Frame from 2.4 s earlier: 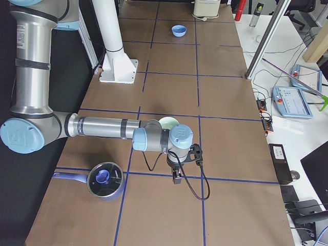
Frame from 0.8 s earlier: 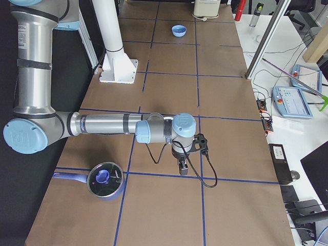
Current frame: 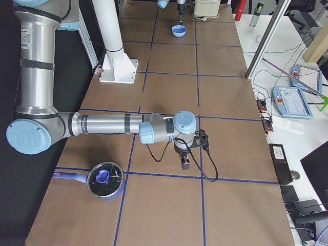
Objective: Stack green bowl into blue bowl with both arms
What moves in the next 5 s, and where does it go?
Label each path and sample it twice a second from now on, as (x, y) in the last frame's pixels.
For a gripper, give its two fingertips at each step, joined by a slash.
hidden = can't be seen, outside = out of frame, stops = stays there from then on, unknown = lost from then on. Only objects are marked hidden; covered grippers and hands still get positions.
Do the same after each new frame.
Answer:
blue bowl: (179, 31) (179, 31) (178, 32) (178, 37) (177, 49) (177, 60) (175, 67) (173, 69) stops
robot's left gripper: (182, 20)/(181, 25) (179, 25)/(179, 29) (179, 28)/(179, 29) (180, 30)/(180, 30) (181, 44)/(181, 44) (176, 60)/(176, 60) (173, 64)/(173, 64) (172, 64)/(172, 65) (175, 53)/(176, 58) (188, 22)/(186, 27) outside
robot's right gripper: (180, 150)/(184, 166) (179, 150)/(183, 167) (179, 150)/(183, 167) (179, 150)/(183, 167) (179, 149)/(182, 165) (178, 146)/(182, 163) (178, 146)/(183, 162) (178, 146)/(183, 162) (180, 141)/(183, 157) (180, 128)/(182, 143) (178, 126)/(180, 141)

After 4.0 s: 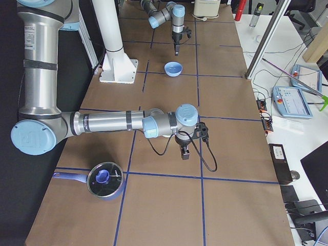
green bowl: (168, 127) (168, 127) (168, 127) (168, 127) (168, 127) (169, 122) (174, 102) (178, 82) (181, 66) (178, 66) (176, 67)
robot's left gripper: (176, 51)/(176, 56) (189, 18)/(187, 24) outside outside stops
robot's right gripper: (180, 140)/(183, 156) (180, 127)/(182, 142) (178, 127)/(180, 142) (173, 128)/(173, 143) (168, 130)/(167, 144) (168, 135)/(168, 144) (169, 133)/(169, 133) (180, 96)/(180, 97) (175, 71)/(175, 72) (169, 72)/(169, 72) (170, 74)/(170, 75)

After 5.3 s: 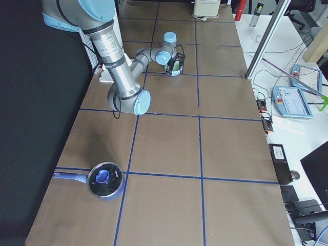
robot's right gripper: (171, 73)/(170, 74) (174, 66)/(171, 74) (186, 72)/(184, 81) (196, 106)/(199, 118) (178, 147)/(182, 163) (170, 156)/(173, 173) stops

